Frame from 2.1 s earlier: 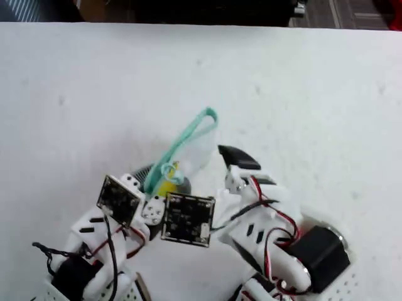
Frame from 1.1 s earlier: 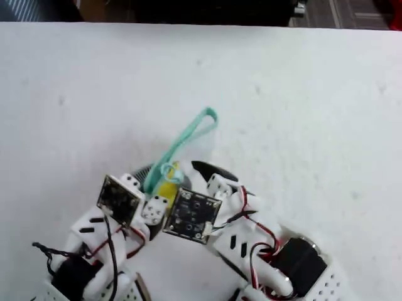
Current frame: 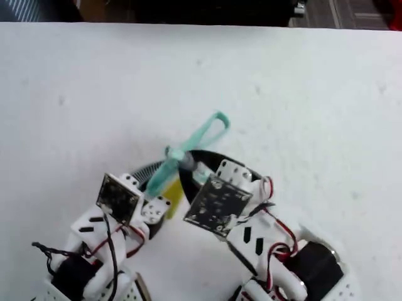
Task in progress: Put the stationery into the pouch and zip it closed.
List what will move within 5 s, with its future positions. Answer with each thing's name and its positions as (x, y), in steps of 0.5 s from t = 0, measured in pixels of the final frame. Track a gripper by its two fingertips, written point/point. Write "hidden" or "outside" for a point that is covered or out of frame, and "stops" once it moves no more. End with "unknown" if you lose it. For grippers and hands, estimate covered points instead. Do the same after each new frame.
clear zip pouch with teal trim: (186, 159) (184, 156) (178, 150) (179, 147) (180, 146) (183, 145) (184, 144) (182, 144) stops
left gripper: (175, 161)/(182, 163) (172, 158)/(179, 161) (166, 158)/(172, 160) (166, 158)/(172, 159) (166, 159)/(173, 160) (166, 159)/(173, 161) (166, 159)/(172, 161) stops
right gripper: (180, 161)/(188, 151) (186, 145)/(195, 135) (197, 121)/(205, 112) (211, 101)/(219, 93) (235, 82)/(242, 75) (248, 71)/(255, 65) (256, 71)/(270, 63) (267, 75)/(298, 64) (278, 79)/(327, 64) (241, 95)/(287, 79) (193, 114)/(231, 98)

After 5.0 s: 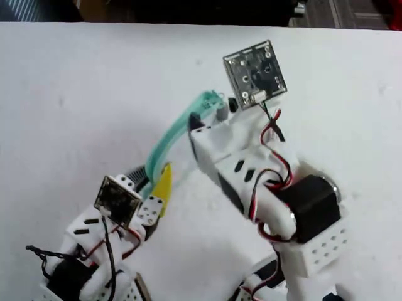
clear zip pouch with teal trim: (180, 144) (179, 144) (181, 143) (186, 136) (192, 124) (199, 112) (199, 128) (199, 138) (199, 140) (197, 141) (197, 145)
left gripper: (163, 161)/(170, 162) (161, 161)/(167, 162) (161, 160)/(167, 162) (141, 156)/(154, 155) (109, 149)/(132, 143) (77, 142)/(109, 132) (83, 140)/(115, 131) (89, 139)/(120, 130) (92, 139)/(123, 130) (92, 139)/(120, 131) (91, 138)/(109, 133)
right gripper: (193, 114)/(231, 98) (165, 128)/(207, 114) (163, 130)/(189, 121) (180, 120)/(194, 115) (203, 103)/(213, 100) (225, 87)/(232, 85) (241, 113)/(248, 111) (249, 129)/(255, 128) (243, 129)/(250, 127) (237, 130)/(244, 128) (236, 134)/(247, 130)

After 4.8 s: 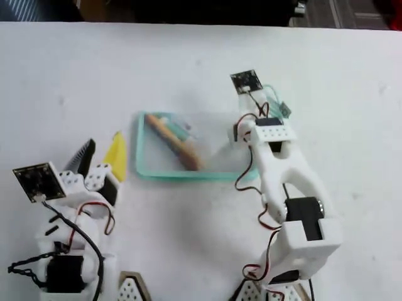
left gripper: (92, 139)/(119, 131) (90, 136)/(93, 137) (77, 145)/(80, 146) (76, 147)/(80, 148) (83, 145)/(87, 146) (90, 142)/(94, 144) (108, 153)/(113, 152) (115, 171)/(119, 171) (112, 196)/(116, 196) (111, 201)/(115, 201) (111, 201)/(115, 201)
right gripper: (234, 132)/(242, 130) (239, 136)/(255, 130) (265, 133)/(273, 130) (275, 135)/(281, 133) (275, 140)/(281, 139) (276, 145)/(281, 145) (263, 148)/(268, 147) (256, 171)/(261, 169) (255, 200)/(260, 199) (254, 206)/(259, 205) (254, 206)/(259, 205)

